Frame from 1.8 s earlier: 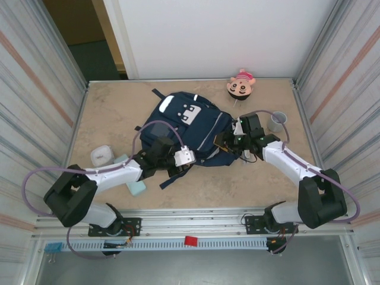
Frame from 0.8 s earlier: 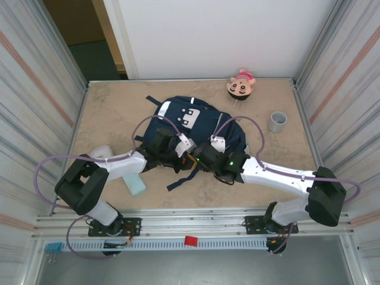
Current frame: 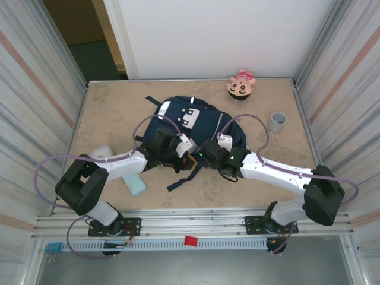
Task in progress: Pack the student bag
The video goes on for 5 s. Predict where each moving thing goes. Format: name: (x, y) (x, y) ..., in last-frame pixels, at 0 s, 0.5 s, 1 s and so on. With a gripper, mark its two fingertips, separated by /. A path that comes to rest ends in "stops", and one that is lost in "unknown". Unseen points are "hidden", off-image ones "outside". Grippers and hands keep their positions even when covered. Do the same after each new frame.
navy blue backpack: (191, 132) (190, 134) (189, 135) (189, 135) (188, 135) (181, 134) stops
robot's left gripper: (197, 162)/(197, 162) (195, 161)/(195, 162) (186, 153)/(195, 161) (168, 168)/(179, 160) (169, 163)/(171, 161) (150, 140)/(151, 139) (154, 156)/(161, 148) (169, 169)/(175, 162) (174, 164)/(175, 163) stops
robot's right gripper: (215, 158)/(216, 159) (236, 153)/(236, 153) (229, 161)/(229, 161) (226, 163)/(226, 163) (220, 164)/(220, 164) (195, 167)/(195, 167) (189, 162)/(189, 162) (191, 165)/(192, 165) (191, 167)/(195, 168) (189, 168)/(192, 168) (198, 166)/(198, 166)

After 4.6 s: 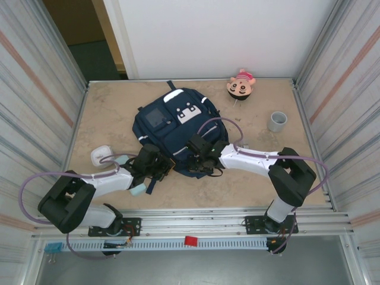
robot's left gripper: (174, 164)/(175, 164) (172, 162)/(172, 162) (171, 163)/(172, 162) (171, 163)/(171, 162) (153, 155)/(153, 155) (145, 150)/(150, 143) (164, 165)/(171, 156) (167, 161)/(167, 161) (161, 159)/(161, 158) (160, 141)/(172, 144) (183, 148)/(184, 165)
robot's right gripper: (191, 168)/(192, 168) (201, 165)/(201, 165) (202, 164)/(206, 165) (204, 165)/(204, 165) (203, 165)/(203, 165) (189, 170)/(189, 170) (185, 170)/(185, 170) (187, 168)/(187, 168) (197, 160)/(197, 160) stops

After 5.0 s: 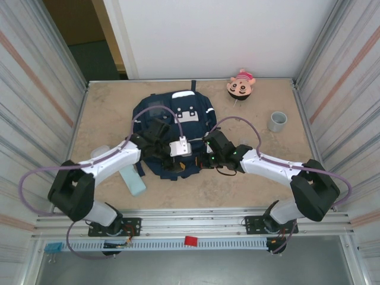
navy blue backpack: (174, 134) (174, 134) (174, 134) (173, 134) (173, 138) (173, 140) stops
robot's left gripper: (183, 148)/(184, 165) (187, 158)/(187, 159) (186, 158)/(186, 158) (182, 156)/(182, 156) (170, 154)/(171, 157) (184, 149)/(188, 163) (183, 155)/(183, 155) (173, 148)/(177, 164) (173, 149)/(173, 168) (175, 151)/(176, 153) (170, 150)/(170, 151)
robot's right gripper: (197, 162)/(197, 162) (197, 162)/(197, 162) (193, 161)/(198, 161) (197, 158)/(197, 158) (210, 152)/(210, 152) (204, 157)/(204, 157) (213, 149)/(213, 149) (215, 137)/(222, 139) (205, 153)/(213, 155) (208, 147)/(217, 148) (205, 130)/(213, 129)

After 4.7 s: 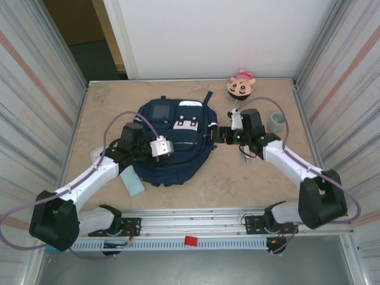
robot's left gripper: (170, 149)/(170, 150) (169, 149)/(170, 150) (168, 147)/(169, 148) (168, 146)/(169, 147) (168, 144)/(169, 145) (170, 142)/(170, 143) (176, 141)/(176, 142) (183, 139)/(183, 140) stops
robot's right gripper: (212, 134)/(221, 134) (201, 133)/(207, 133) (202, 141)/(204, 141) (202, 141)/(202, 141) (200, 147)/(200, 147) (198, 151)/(198, 151) (197, 154)/(197, 154) (190, 156)/(192, 156) (185, 154)/(185, 154) (198, 139)/(205, 146) (195, 134)/(196, 136)

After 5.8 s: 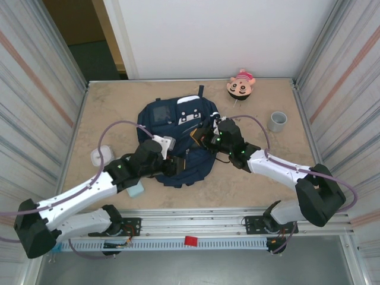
navy blue backpack: (178, 140) (178, 140) (177, 140) (181, 140) (186, 139) (190, 140) (192, 144) (188, 143) (185, 141) stops
robot's left gripper: (176, 159)/(184, 161) (182, 154)/(190, 156) (184, 154)/(185, 155) (170, 158)/(171, 159) (178, 157)/(179, 157) (160, 148)/(160, 148) (148, 139)/(157, 139) (139, 139)/(153, 137) (128, 146)/(144, 137) (117, 172)/(135, 158) (116, 174)/(133, 161)
robot's right gripper: (191, 135)/(192, 135) (190, 137)/(190, 137) (191, 138)/(192, 138) (205, 129)/(207, 132) (190, 140)/(194, 145) (196, 130)/(196, 131) (197, 126)/(198, 127) (180, 129)/(181, 129) (185, 142)/(197, 149) (200, 150)/(216, 155) (200, 151)/(215, 155)

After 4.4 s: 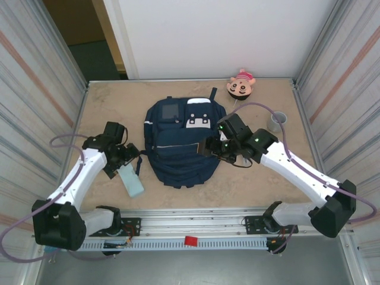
light blue pencil case: (129, 176) (129, 176) (132, 173) (135, 169) (147, 153) (150, 149) (160, 147) (207, 135) (235, 132) (235, 137) (237, 140)
robot's left gripper: (117, 169)/(135, 155) (116, 174)/(133, 162) (117, 170)/(131, 160) (120, 161)/(130, 151) (132, 150)/(135, 137) (139, 149)/(140, 135) (140, 152)/(141, 134) (150, 141)/(167, 138) (187, 147)/(195, 167) (190, 141)/(195, 153) (188, 134)/(191, 140)
robot's right gripper: (200, 151)/(215, 156) (200, 151)/(215, 155) (200, 151)/(215, 155) (199, 151)/(213, 154) (167, 164)/(179, 162) (156, 158)/(165, 156) (163, 155)/(167, 154) (230, 130)/(232, 133) (242, 140)/(244, 143) (242, 143)/(244, 146) (243, 146)/(246, 149)

